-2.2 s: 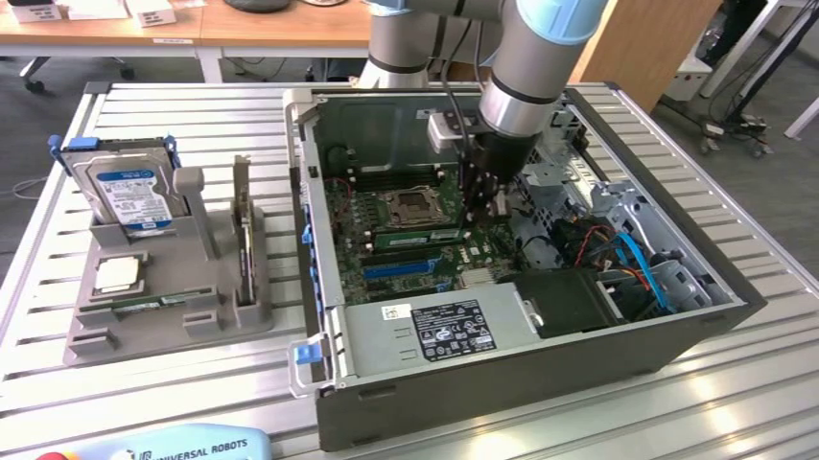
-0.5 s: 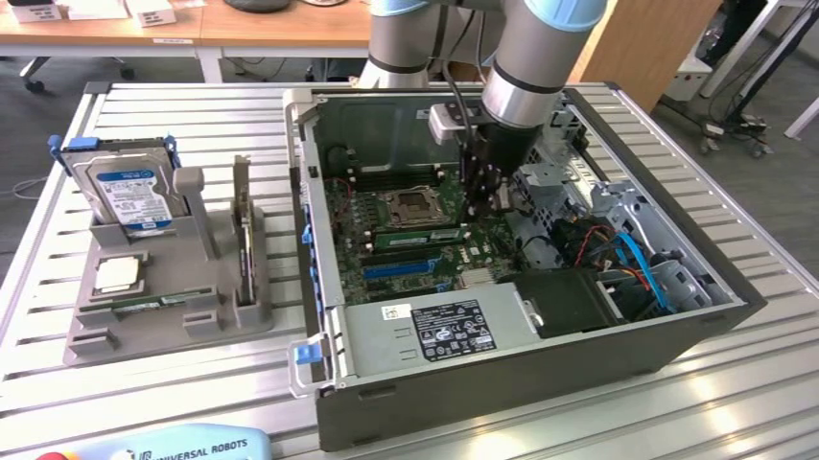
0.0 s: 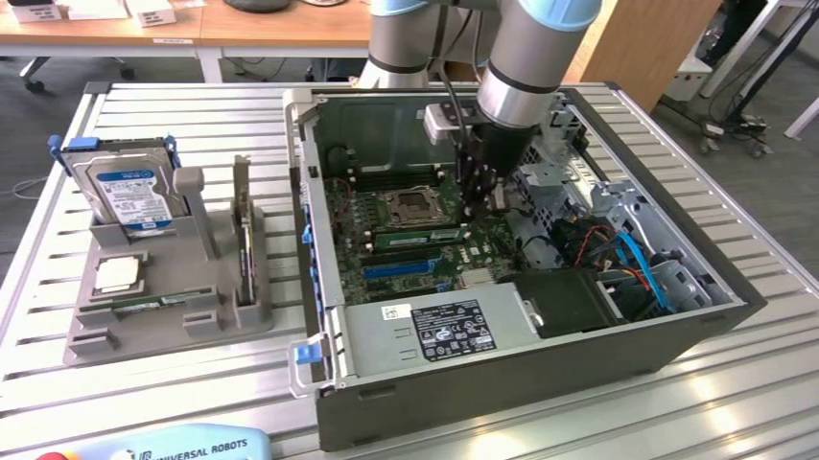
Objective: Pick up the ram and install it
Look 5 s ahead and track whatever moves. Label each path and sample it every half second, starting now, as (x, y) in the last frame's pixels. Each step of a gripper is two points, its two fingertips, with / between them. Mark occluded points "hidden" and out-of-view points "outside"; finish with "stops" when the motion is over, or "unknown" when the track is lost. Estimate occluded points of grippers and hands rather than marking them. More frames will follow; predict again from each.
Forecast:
gripper: (464, 220)/(464, 220) (458, 220)/(458, 220) (451, 221)/(451, 221) (444, 222)/(444, 222) (437, 223)/(437, 223) (429, 223)/(429, 223) (422, 224)/(422, 224) (415, 225)/(415, 225) (408, 225)/(408, 225) stops

